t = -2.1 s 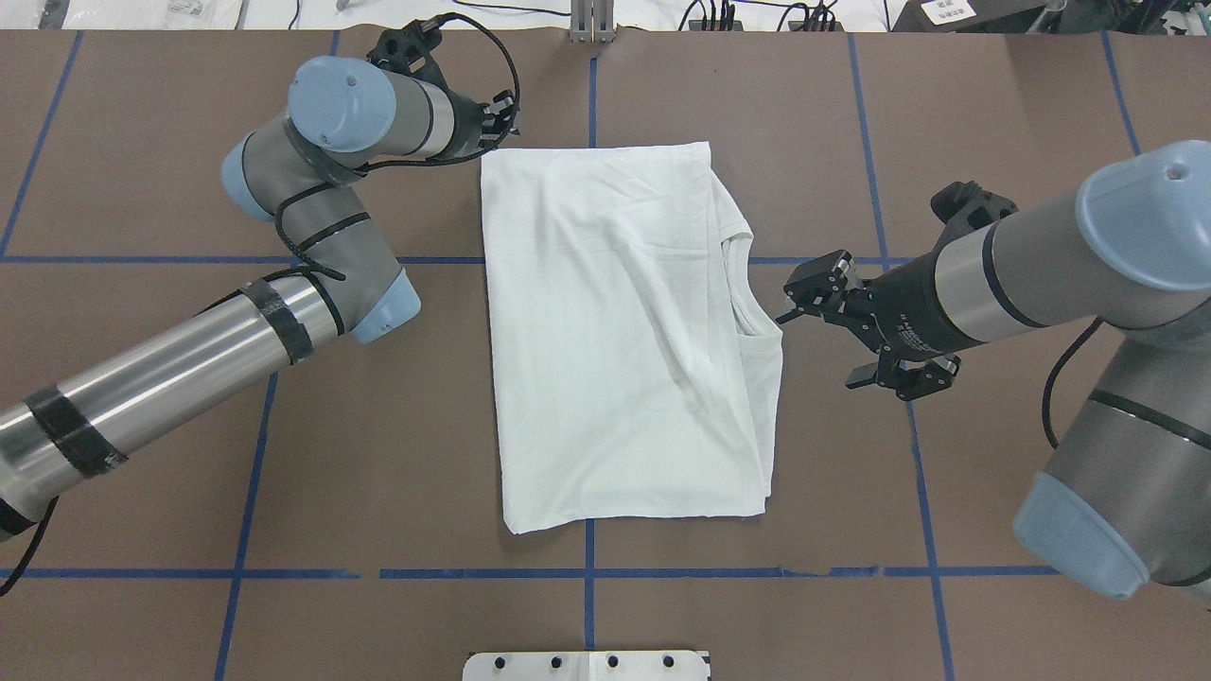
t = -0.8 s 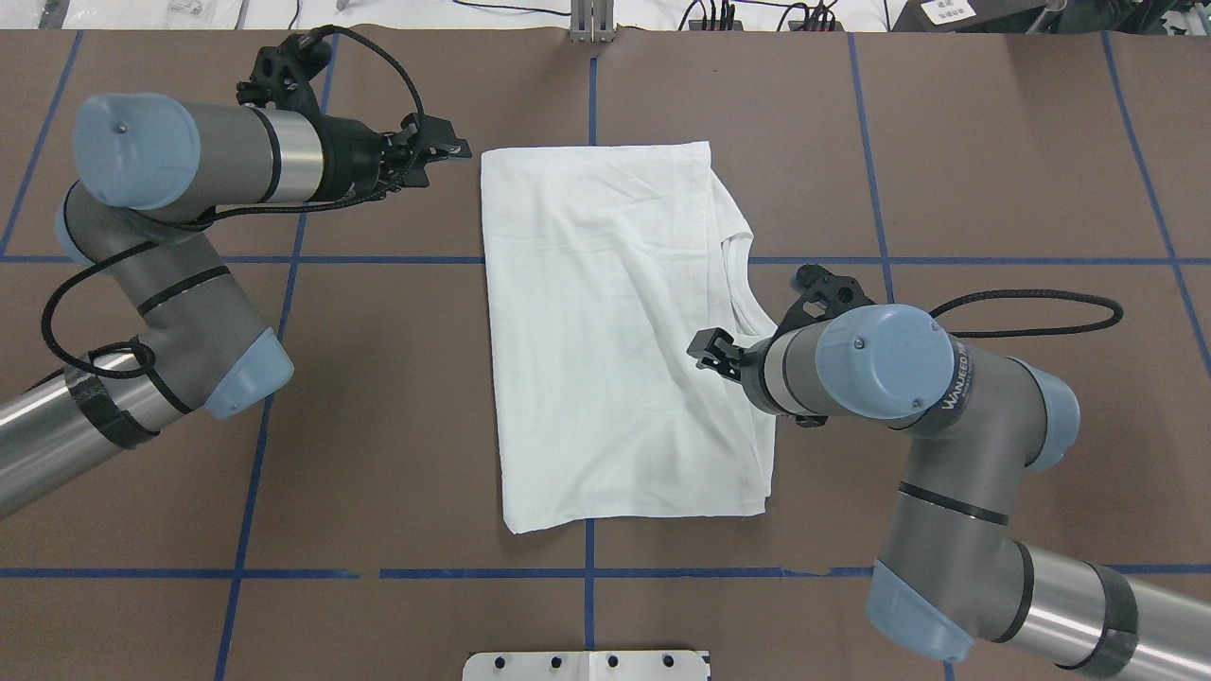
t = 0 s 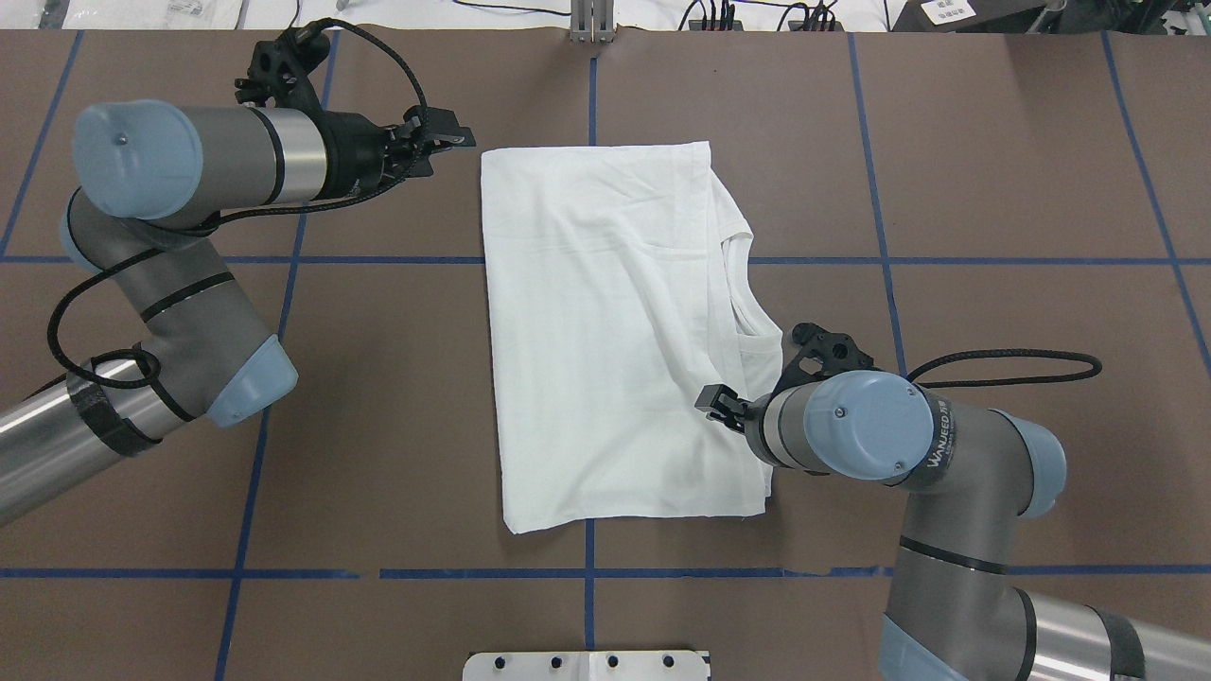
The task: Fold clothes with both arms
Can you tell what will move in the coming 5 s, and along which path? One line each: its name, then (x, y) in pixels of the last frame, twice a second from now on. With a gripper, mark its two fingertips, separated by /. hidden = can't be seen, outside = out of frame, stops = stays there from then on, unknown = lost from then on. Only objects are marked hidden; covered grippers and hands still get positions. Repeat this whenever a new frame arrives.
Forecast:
white shirt: (628, 337) (628, 337) (629, 337) (630, 339) (635, 347) (634, 354) (634, 356) (634, 356) (634, 356) (626, 363) (618, 370)
robot's left gripper: (432, 164)/(471, 138) (434, 159)/(473, 133) (436, 157)/(475, 131) (437, 156)/(476, 130) (439, 157)/(478, 131) (486, 295)/(525, 262) (482, 489)/(521, 458) (487, 543)/(524, 515) (518, 534)/(520, 532) (527, 542)/(530, 540) (556, 579)/(559, 576)
robot's right gripper: (714, 413)/(776, 450) (725, 434)/(782, 471) (730, 455)/(782, 491) (746, 472)/(762, 483) (762, 482)/(766, 485) (753, 490)/(758, 494) (745, 490)/(750, 494) (744, 490)/(749, 494) (749, 490)/(754, 493) (755, 494)/(760, 497) (771, 491)/(776, 495)

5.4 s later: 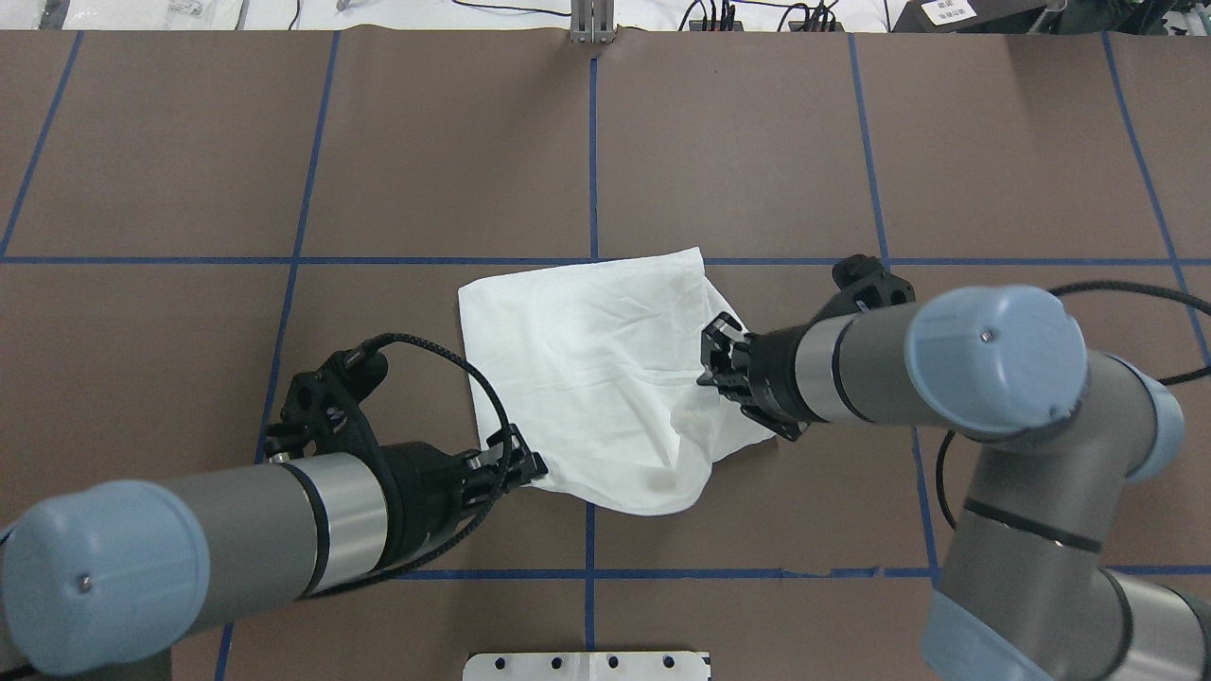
white shirt: (611, 376) (611, 368) (607, 355) stops
robot's left gripper: (537, 468)/(540, 466) (502, 399)/(504, 397) (480, 299)/(484, 297) (404, 235)/(437, 221) (332, 199)/(366, 193) (118, 129)/(158, 136) outside outside outside stops
robot's right gripper: (707, 381)/(711, 385) (685, 290)/(689, 294) (663, 234)/(669, 239) (682, 152)/(731, 187) (793, 133)/(853, 160) (988, 89)/(1065, 94) (1189, 104)/outside outside outside outside outside

